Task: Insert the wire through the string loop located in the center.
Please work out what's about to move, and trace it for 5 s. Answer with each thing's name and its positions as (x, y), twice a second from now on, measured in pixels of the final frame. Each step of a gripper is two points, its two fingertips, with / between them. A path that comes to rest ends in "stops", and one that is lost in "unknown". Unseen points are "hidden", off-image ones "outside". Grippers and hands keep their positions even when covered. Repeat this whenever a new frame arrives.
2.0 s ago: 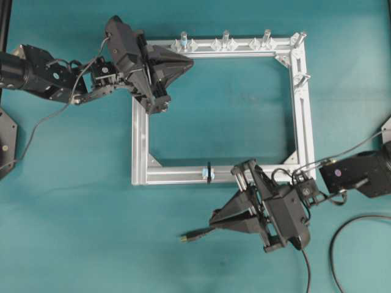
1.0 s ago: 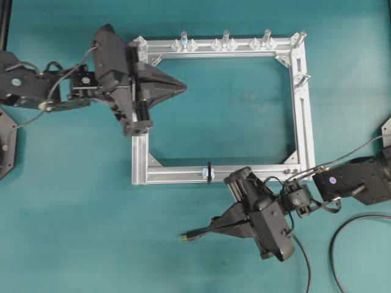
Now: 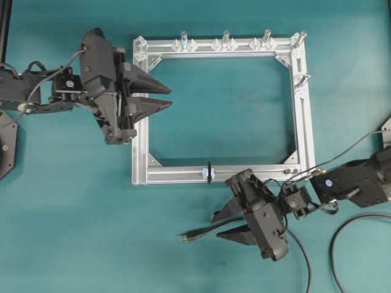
black USB cable: (290, 233) (290, 233) (290, 233) (290, 234) (291, 234) (294, 232) (300, 230) (307, 228) (320, 221) (325, 215) (324, 211)
robot's left gripper: (167, 88)/(170, 108) (162, 92)/(164, 112) (161, 95)/(163, 114) (160, 98)/(162, 118) (160, 99)/(162, 119) (159, 101)/(161, 120) (158, 102)/(160, 122) (157, 103)/(158, 123) (156, 104)/(158, 123) (157, 104)/(158, 123) (152, 106)/(153, 125)
robot's right gripper: (220, 243)/(211, 225) (220, 244)/(212, 226) (219, 237)/(217, 231) (219, 236)/(218, 231) (218, 236)/(217, 232) (226, 233)/(224, 228) (231, 231)/(229, 226) (244, 224)/(242, 219) (266, 211)/(264, 207) (267, 191)/(266, 186) (268, 182)/(267, 177)

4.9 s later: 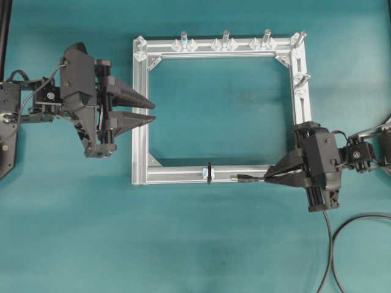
black USB cable: (324, 211) (326, 211) (325, 210) (324, 209) (320, 209) (305, 207) (291, 206) (288, 206) stops
robot's left gripper: (152, 104)/(154, 123) (150, 114)/(151, 133) (150, 114)/(151, 134) (150, 114)/(151, 134) (150, 114)/(151, 134) (150, 116)/(151, 135) (150, 121)/(151, 140) (149, 121)/(150, 141) (146, 124)/(146, 143) (149, 129)/(149, 158) (152, 128)/(151, 170)
robot's right gripper: (268, 182)/(267, 177) (269, 182)/(269, 177) (269, 181)/(269, 176) (269, 179)/(268, 174) (263, 179)/(262, 174) (239, 181)/(238, 176) (223, 172)/(223, 168) (216, 173)/(216, 169) stops

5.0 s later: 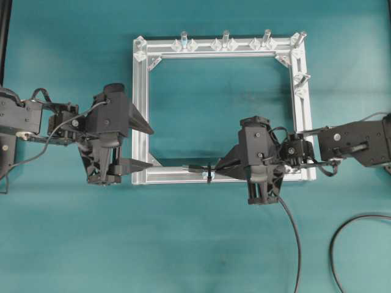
black USB cable: (285, 206) (285, 206) (285, 206) (285, 206) (285, 206) (285, 207) (285, 208) (281, 209) (276, 209) (260, 206) (258, 206)
robot's left gripper: (152, 128)/(151, 170) (173, 138)/(170, 180) (193, 144)/(192, 185) (193, 146)/(191, 186) (201, 149)/(200, 184) (198, 171)/(197, 182) (196, 171)/(195, 182) (194, 173)/(194, 183) (191, 173)/(191, 182) (173, 169)/(172, 179) (171, 169)/(170, 178)
robot's right gripper: (216, 173)/(216, 169) (216, 173)/(216, 169) (216, 173)/(216, 169) (216, 173)/(216, 169) (216, 173)/(216, 169) (216, 174)/(216, 169) (216, 174)/(216, 170) (216, 185)/(215, 157) (223, 183)/(222, 155) (248, 178)/(245, 148) (266, 174)/(261, 143)

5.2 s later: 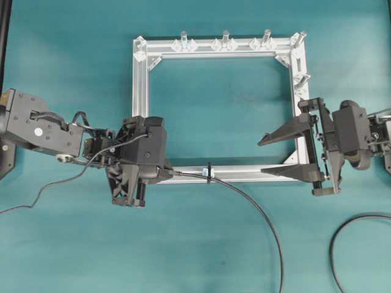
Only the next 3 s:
black USB cable: (258, 206) (246, 206) (235, 206) (233, 204) (235, 203) (242, 203) (244, 203)
robot's left gripper: (171, 169)/(170, 178) (158, 175)/(157, 185) (127, 173)/(126, 182) (117, 171)/(117, 181) (122, 174)/(122, 183) (121, 163)/(120, 194) (123, 154)/(121, 187)

